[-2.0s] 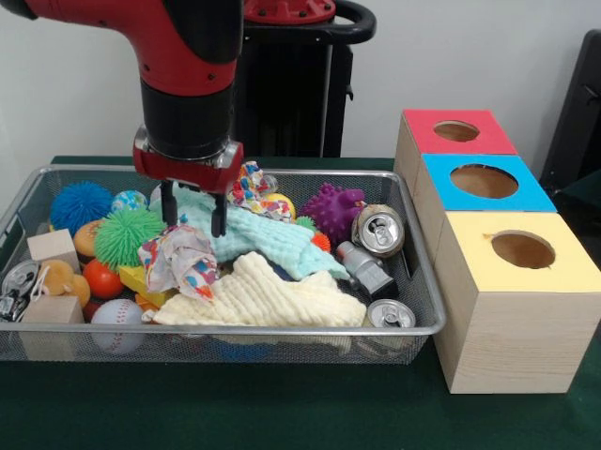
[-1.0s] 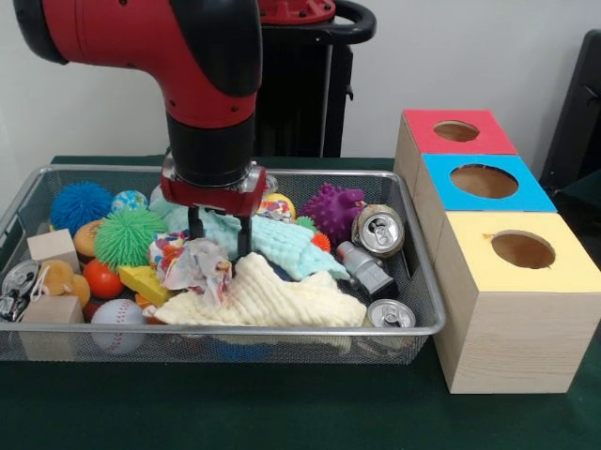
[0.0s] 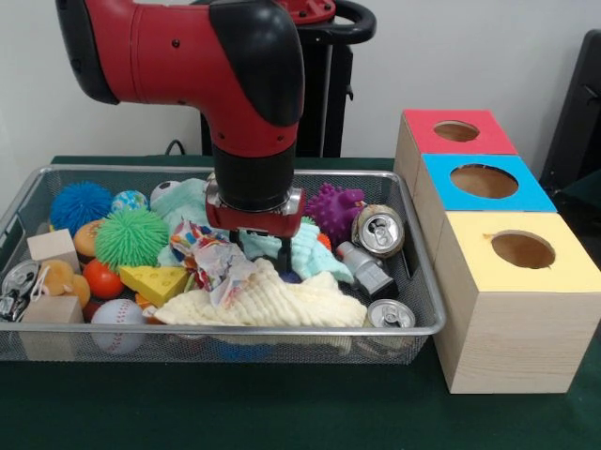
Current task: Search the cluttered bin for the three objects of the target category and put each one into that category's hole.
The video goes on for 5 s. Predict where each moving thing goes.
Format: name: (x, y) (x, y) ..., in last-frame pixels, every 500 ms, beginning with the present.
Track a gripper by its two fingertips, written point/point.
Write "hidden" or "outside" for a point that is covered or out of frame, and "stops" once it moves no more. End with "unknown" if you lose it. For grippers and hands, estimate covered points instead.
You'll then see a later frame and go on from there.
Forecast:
mint green cloth: (252, 238) (252, 238) (252, 238) (251, 235) (253, 232) (260, 226) (255, 229) (251, 235) stops
crumpled white patterned cloth: (213, 262) (213, 262) (214, 262) (186, 258) stops
gripper: (273, 271)/(239, 267) (273, 271)/(239, 268) (265, 271)/(248, 269) (262, 270)/(262, 270) (290, 253)/(290, 253) (314, 222)/(314, 222) (301, 234)/(301, 234) (258, 264)/(258, 264) stops

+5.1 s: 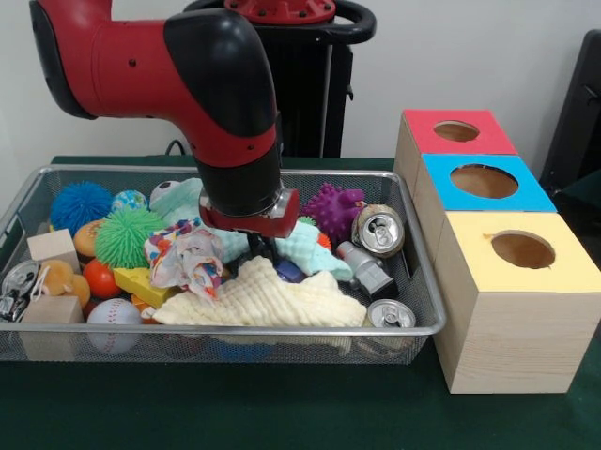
mint green cloth: (252, 235) (251, 231) (251, 223) (250, 229) (250, 230) (252, 235) (251, 230) (250, 230) (253, 231) (257, 235) (256, 235)
multicolored dotted cloth: hidden hidden hidden (245, 189) (245, 190) (246, 193) (245, 190) (246, 189) (251, 187) (260, 188) (260, 188)
gripper: (261, 264)/(261, 264) (279, 257)/(248, 252) (295, 205)/(261, 201) (310, 198)/(275, 195) (315, 258)/(281, 255) (311, 269)/(277, 266) (300, 233)/(267, 230) (298, 222)/(264, 219) (347, 258)/(314, 257) (334, 273)/(331, 273) (328, 272)/(328, 272)

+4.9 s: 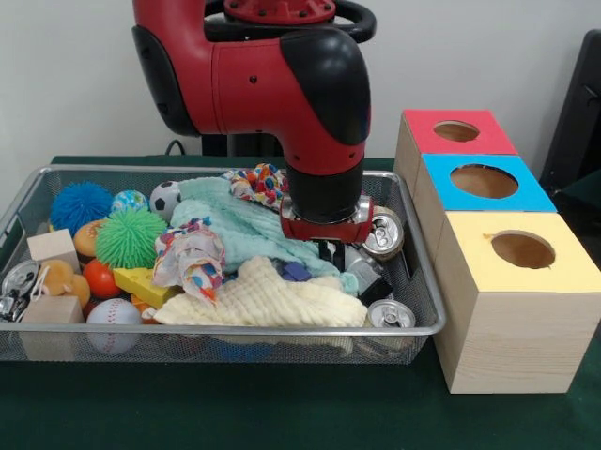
mint green cloth: (255, 235) (258, 233) (263, 231) (265, 228) (252, 223) (211, 219) (150, 235) (134, 241) (128, 244) stops
crumpled white patterned cloth: (191, 259) (191, 259) (191, 259) (190, 258) (190, 258) (175, 261) (120, 272) stops
multicolored dotted cloth: (260, 188) (260, 188) (263, 188) (260, 187) (255, 189) (258, 197) (244, 204) stops
yellow toy cheese wedge: (146, 285) (146, 285) (146, 285) (146, 285) (146, 285) (148, 285) (159, 286) stops
gripper: (328, 273)/(328, 273) (333, 258)/(333, 258) (342, 211)/(342, 211) (317, 190)/(317, 190) (251, 181)/(251, 181) (161, 176)/(161, 176) (87, 185)/(87, 185) (43, 199)/(43, 199) (45, 207)/(45, 207) (72, 218)/(72, 218) (82, 215)/(82, 215)

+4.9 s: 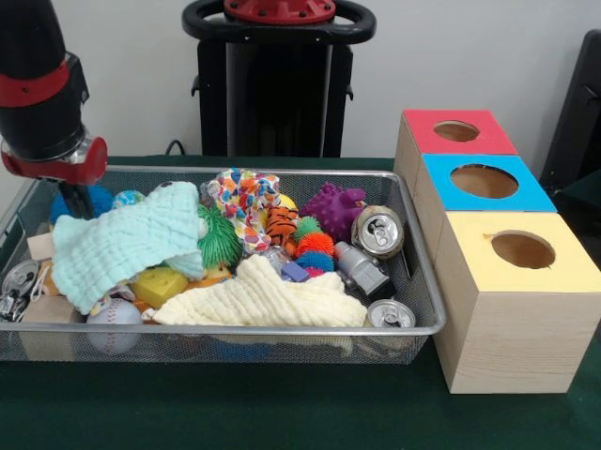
mint green cloth: (128, 244) (134, 244) (144, 248) stops
gripper: (78, 216)/(78, 216) (115, 218)/(115, 218) (203, 219)/(203, 219) (293, 196)/(293, 196) (315, 210)/(315, 210) (306, 245)/(306, 245) (316, 237)/(316, 237) (314, 222)/(314, 222) (285, 211)/(285, 211) (264, 222)/(264, 222) (265, 231)/(265, 231)

